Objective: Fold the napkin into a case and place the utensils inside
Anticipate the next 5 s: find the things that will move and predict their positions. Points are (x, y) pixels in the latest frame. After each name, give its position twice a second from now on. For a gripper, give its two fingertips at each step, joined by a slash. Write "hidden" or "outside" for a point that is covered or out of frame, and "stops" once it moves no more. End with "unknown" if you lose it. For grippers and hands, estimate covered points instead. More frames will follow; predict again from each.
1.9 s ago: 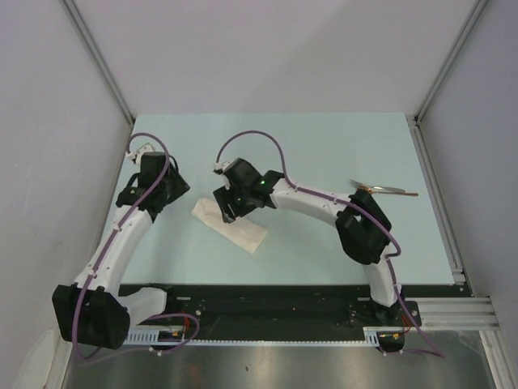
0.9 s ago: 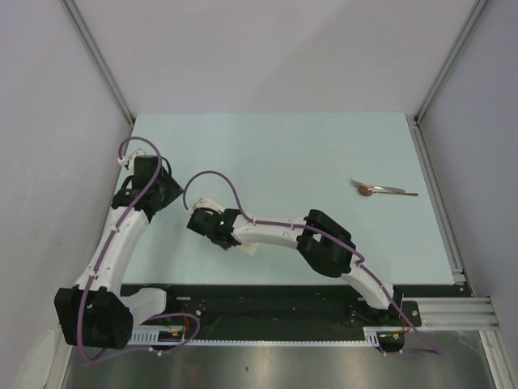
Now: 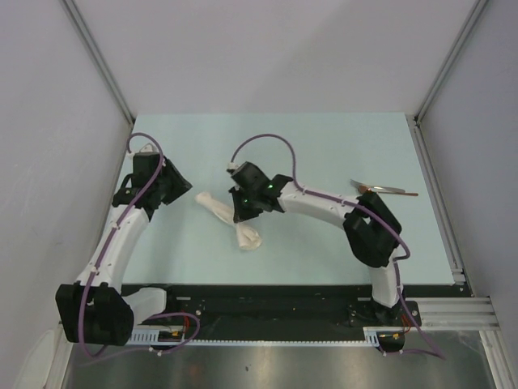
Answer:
white folded napkin: (230, 220) (246, 220) (263, 214) (266, 212) (266, 212) (266, 212) (267, 208) (271, 186) (275, 174) stops
robot's left gripper: (181, 191)/(190, 185) (200, 191)/(208, 186) (237, 204)/(244, 201) (253, 199)/(258, 196) (254, 197)/(259, 194) (232, 172)/(240, 168) (227, 181)/(236, 177) (244, 158)/(253, 155) (248, 158)/(257, 157) (243, 181)/(253, 180) (246, 183)/(252, 182)
robot's right gripper: (236, 221)/(236, 221) (250, 221)/(250, 221) (278, 211)/(283, 214) (266, 221)/(271, 221) (276, 233)/(280, 233) (249, 233)/(259, 231) (260, 245)/(268, 245) (293, 195)/(300, 197) (298, 184)/(306, 187) (291, 194)/(301, 197) (286, 189)/(295, 193)

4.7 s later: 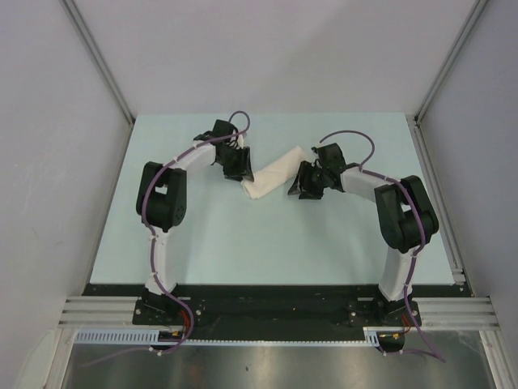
white folded napkin: (276, 173) (276, 173) (288, 196) (323, 234) (326, 238) stops
robot's left gripper: (244, 181)/(253, 180) (248, 183)/(252, 183) (264, 209)/(265, 209) (301, 254)/(301, 254) (296, 254)/(304, 248) (307, 246)/(307, 246) (302, 265)/(302, 265) (297, 263)/(297, 263) (306, 251)/(307, 251) (297, 251)/(302, 252) (299, 230)/(309, 234)
robot's right gripper: (290, 193)/(299, 197) (282, 189)/(291, 195) (303, 183)/(312, 189) (345, 200)/(355, 208) (342, 221)/(353, 228) (330, 216)/(336, 219) (329, 214)/(331, 216) (327, 214)/(329, 216) (335, 192)/(341, 197) (338, 199)/(349, 206) (387, 167)/(397, 182)

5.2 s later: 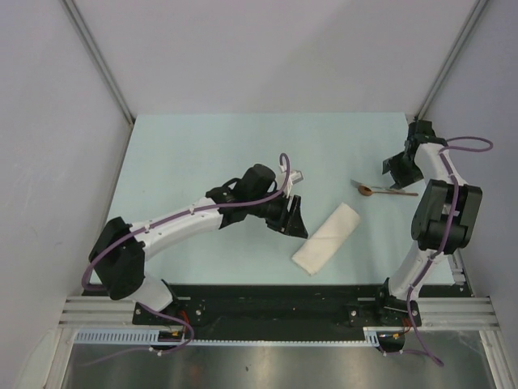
silver fork: (377, 187) (377, 187) (377, 187) (377, 187) (375, 174) (373, 159) (369, 147) (326, 168) (296, 192) hidden (291, 186)
robot's left gripper: (298, 231)/(307, 235) (296, 231)/(306, 235) (296, 229)/(305, 232) (295, 228)/(304, 231) (295, 228)/(304, 231) (295, 228)/(304, 231) (284, 217)/(295, 219) (258, 193)/(269, 189) (267, 200)/(275, 196) (284, 209)/(286, 208) (280, 202)/(280, 202)
robot's right gripper: (385, 174)/(392, 187) (376, 178)/(379, 186) (374, 180)/(376, 186) (374, 179)/(376, 186) (374, 179)/(376, 187) (374, 183)/(375, 186) (366, 149)/(366, 149) (314, 171)/(314, 171) (305, 189)/(305, 189) (302, 198)/(302, 198) (312, 180)/(335, 163)

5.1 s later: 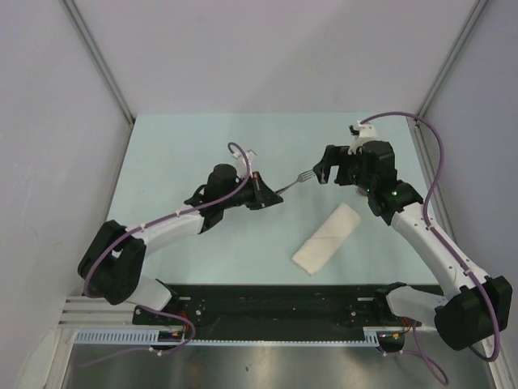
silver fork: (291, 186) (295, 182) (298, 182) (324, 188) (347, 202) (344, 213) (340, 214) (335, 217) (331, 223) (329, 228) (328, 228)
robot's left gripper: (283, 200)/(283, 200) (291, 199)/(291, 199) (293, 199)/(293, 199) (295, 206)/(303, 207) (305, 244)/(305, 244) (303, 255)/(303, 255) (301, 260)/(301, 260) stops
robot's right gripper: (314, 169)/(340, 167) (308, 170)/(317, 183) (302, 175)/(305, 181) (322, 177)/(322, 177) (360, 194)/(360, 194) (348, 206)/(348, 206) (345, 204)/(345, 204) (340, 210)/(340, 210) (332, 218)/(332, 218) stops

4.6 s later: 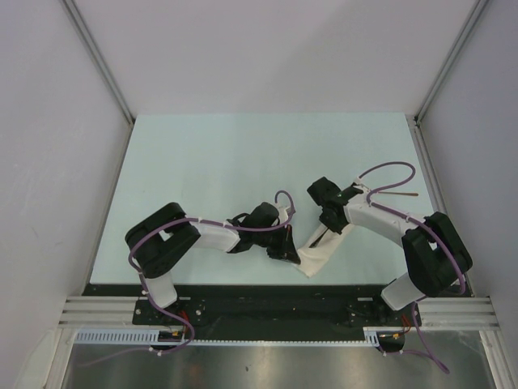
copper spoon: (385, 192) (385, 192) (385, 192) (385, 192) (385, 192) (385, 192) (382, 186) (377, 179) (373, 171) (352, 179) (326, 195)
robot's left gripper: (300, 262)/(300, 262) (300, 262)/(300, 262) (300, 262)/(300, 262) (300, 262)/(300, 262) (297, 260)/(302, 261) (299, 249)/(304, 251) (291, 245)/(296, 247) (290, 247)/(295, 249) (289, 240)/(297, 242) (309, 229)/(317, 230) (316, 235)/(316, 235)
robot's right gripper: (332, 225)/(332, 225) (334, 220)/(334, 220) (329, 224)/(329, 224) (325, 231)/(331, 236) (336, 198)/(359, 209) (367, 185)/(385, 181) (365, 194)/(374, 185) (371, 195)/(373, 194) (367, 172)/(367, 172) (337, 184)/(337, 184) (321, 184)/(324, 187)

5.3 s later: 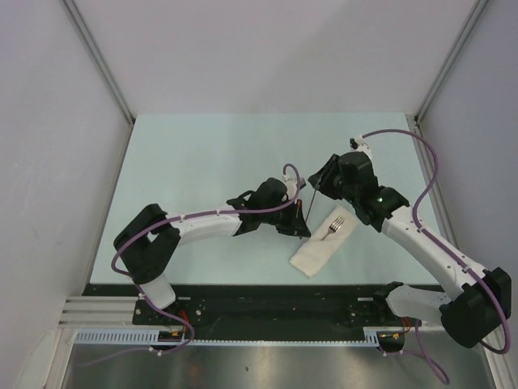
copper spoon: (312, 203) (314, 206) (315, 209) (336, 213) (355, 214) (356, 214) (354, 213) (352, 212) (349, 215) (345, 221) (342, 226)
robot's left gripper: (310, 235)/(310, 235) (307, 236)/(307, 236) (308, 237)/(308, 237) (301, 248)/(301, 248) (300, 256)/(300, 256) (298, 261)/(298, 261) stops
robot's right gripper: (311, 179)/(317, 182) (312, 192)/(320, 195) (314, 194)/(314, 194) (348, 201)/(348, 201) (364, 202)/(364, 202) (366, 201)/(366, 201) (364, 202)/(364, 202) (361, 197)/(361, 197) (352, 207)/(352, 207) (344, 219)/(344, 219) (339, 230)/(339, 230)

